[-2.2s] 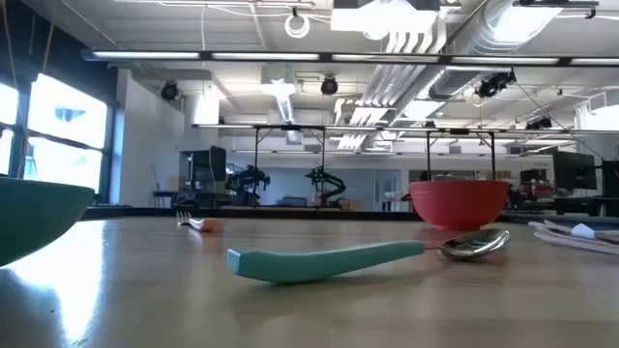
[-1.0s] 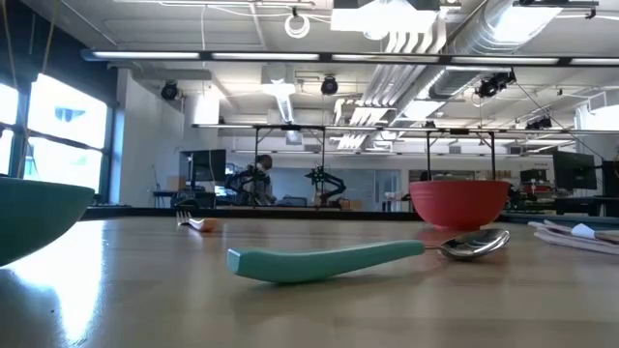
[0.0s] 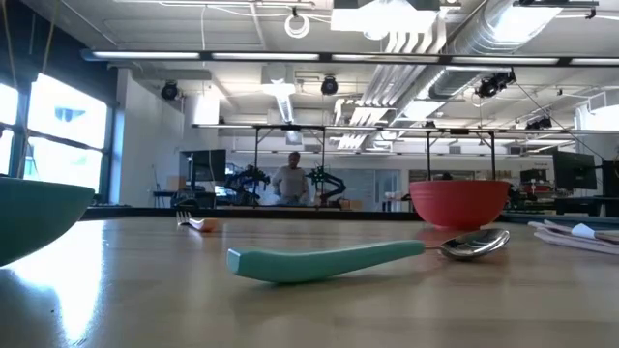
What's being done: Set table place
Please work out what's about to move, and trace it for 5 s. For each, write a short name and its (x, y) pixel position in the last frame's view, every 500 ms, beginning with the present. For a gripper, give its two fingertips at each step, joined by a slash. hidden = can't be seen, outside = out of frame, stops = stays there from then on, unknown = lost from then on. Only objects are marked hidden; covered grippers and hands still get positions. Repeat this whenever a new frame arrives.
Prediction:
robot's right gripper: outside outside outside outside outside outside (436, 41)/(439, 47) (488, 125)/(499, 125) (491, 177)/(503, 176) (493, 188)/(505, 187) (492, 187)/(504, 187)

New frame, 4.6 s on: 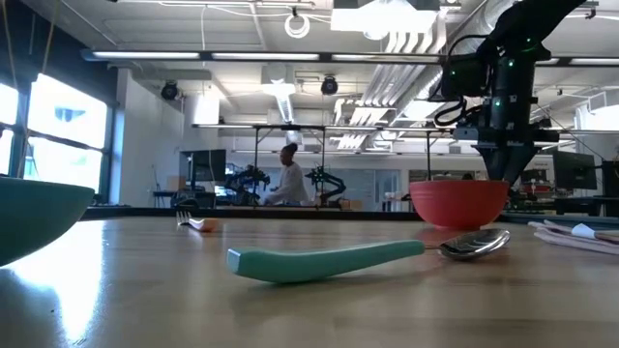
red bowl: (459, 204) (459, 204) (460, 204) (460, 205) (453, 197) (436, 178) (411, 123) (404, 71) (406, 61) (407, 59) (410, 64)
robot's left gripper: outside outside outside outside outside outside outside outside outside/(352, 8) outside/(362, 16) outside/(355, 6)
robot's right gripper: (493, 187)/(505, 187) (492, 187)/(503, 187) (490, 187)/(502, 186) (483, 187)/(495, 186) (495, 207)/(508, 208) (486, 205)/(487, 205) (422, 127)/(422, 127) (417, 86)/(417, 86) stops

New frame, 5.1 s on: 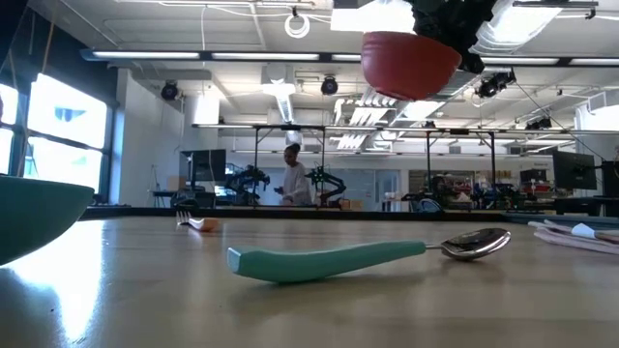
red bowl: (410, 66) (421, 83) (411, 73) (402, 62) (391, 59) (373, 81) (358, 60) (354, 53) (353, 53) (360, 42) (348, 43)
robot's left gripper: outside outside outside outside outside/(257, 2) outside/(305, 3) (340, 24)/(317, 35) (332, 28)/(322, 32) (319, 36)/(318, 36) stops
robot's right gripper: (421, 87)/(421, 87) (433, 96)/(433, 96) (432, 96)/(432, 96) (430, 94)/(430, 94) (406, 80)/(406, 80) (390, 110)/(390, 110) (371, 91)/(371, 91) (367, 78)/(367, 78) (367, 77)/(367, 77) (362, 49)/(369, 61) (391, 5)/(398, 15)

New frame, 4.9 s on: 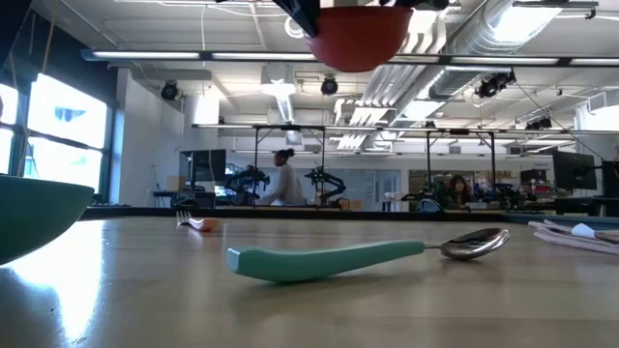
red bowl: (359, 38) (303, 62) (242, 12) (126, 2) hidden hidden hidden hidden hidden hidden hidden
robot's left gripper: (316, 35)/(316, 35) (265, 46)/(265, 46) outside outside outside outside outside outside outside (133, 42)/(103, 29) (195, 83)/(151, 72)
robot's right gripper: (382, 6)/(389, 17) (424, 26)/(432, 30) (425, 32)/(430, 34) (423, 31)/(429, 34) (422, 30)/(429, 34) (422, 30)/(429, 33) (422, 30)/(429, 33) (422, 29)/(428, 33) stops

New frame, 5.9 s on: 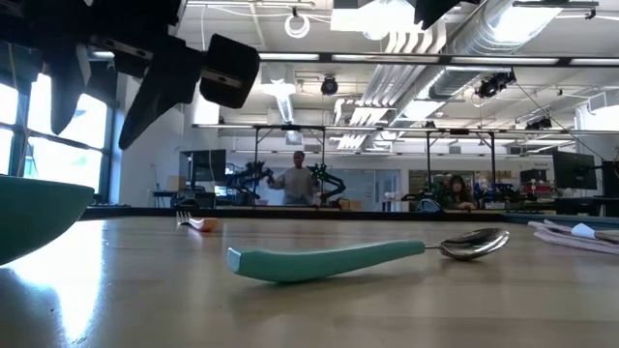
red bowl: hidden hidden hidden hidden hidden (35, 146) (110, 147) (199, 162) (280, 175) (322, 183) (310, 185)
green plate: (21, 220) (22, 220) (24, 220) (19, 219) (24, 218) (69, 216) (134, 206) (220, 205) (301, 204) (344, 209) (331, 219)
robot's left gripper: (118, 144)/(58, 130) (120, 189)/(61, 181) (110, 219)/(47, 210) (55, 235)/(49, 234) (89, 237)/(83, 237) (238, 211)/(233, 211) (296, 202)/(293, 202) (333, 191)/(332, 191) (346, 181)/(346, 181) (332, 191)/(332, 192) (326, 206)/(326, 206)

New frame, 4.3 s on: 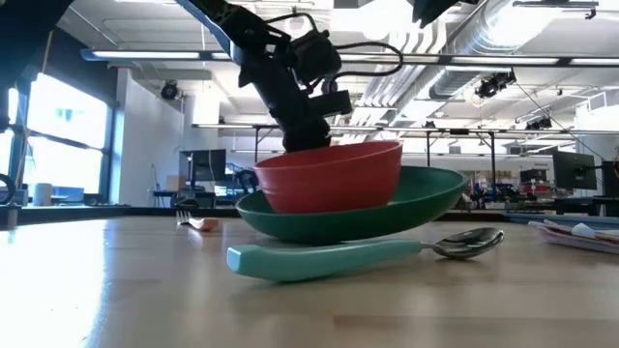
red bowl: (329, 183) (313, 184) stops
green plate: (350, 204) (334, 216) stops
robot's left gripper: (338, 185)/(338, 185) (326, 204)/(326, 204) (327, 204)/(327, 207) (341, 142)/(341, 142) (265, 92)/(263, 95) (200, 170)/(207, 175) (196, 189)/(212, 193) (183, 182)/(204, 187) (187, 202)/(213, 205) (185, 209)/(210, 212) (190, 226)/(216, 228)
robot's right gripper: (413, 25)/(419, 30) (413, 25)/(419, 29) (413, 25)/(419, 29) (413, 25)/(419, 29) (415, 25)/(420, 30) (415, 25)/(420, 29) (415, 25)/(419, 29) (415, 31)/(419, 33) (416, 37)/(418, 38) (412, 34)/(413, 36) (406, 30)/(407, 32)

